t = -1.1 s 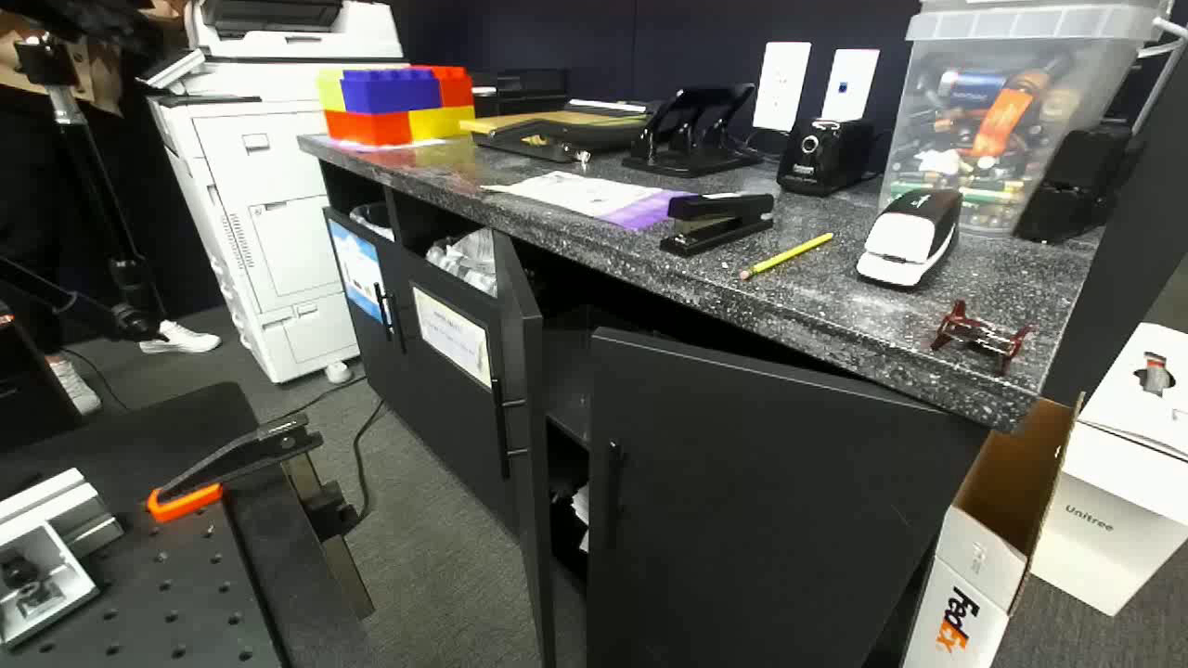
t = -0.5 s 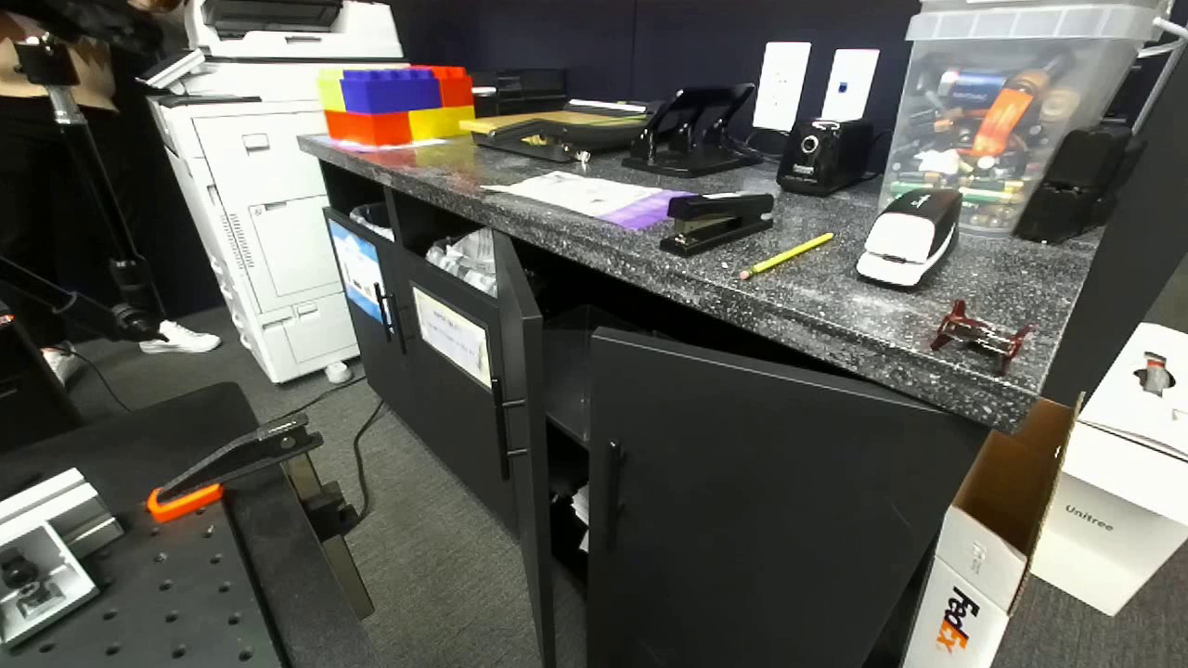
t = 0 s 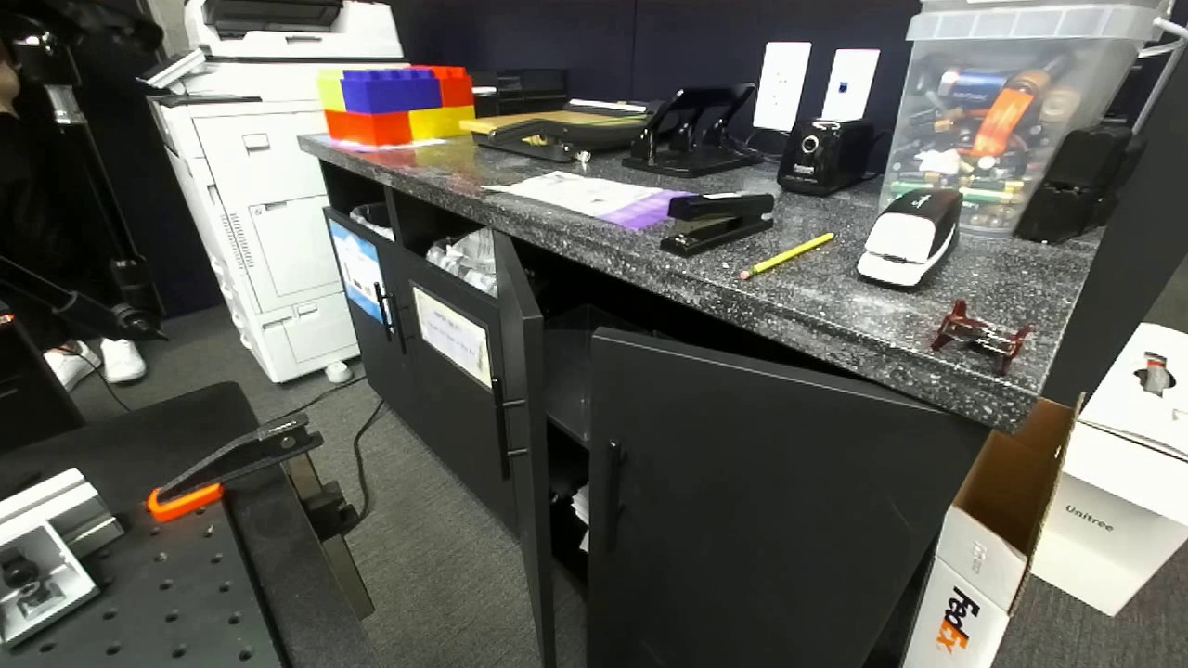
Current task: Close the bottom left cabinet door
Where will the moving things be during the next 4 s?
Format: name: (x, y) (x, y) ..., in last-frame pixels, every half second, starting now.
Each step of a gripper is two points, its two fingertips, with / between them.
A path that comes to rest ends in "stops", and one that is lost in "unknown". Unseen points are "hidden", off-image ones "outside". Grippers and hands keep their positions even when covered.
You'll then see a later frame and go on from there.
black cabinet door: (523, 445) (523, 445) (523, 445) (523, 445) (526, 445) (533, 444) (546, 439) (560, 429) (572, 421)
robot gripper: outside (345, 175)/(323, 126) (467, 354)/(429, 298) (504, 398)/(465, 345) (528, 403)/(491, 358) (558, 404)/(522, 364) (562, 400)/(528, 363) (549, 391)/(517, 356) (537, 384)/(507, 349)

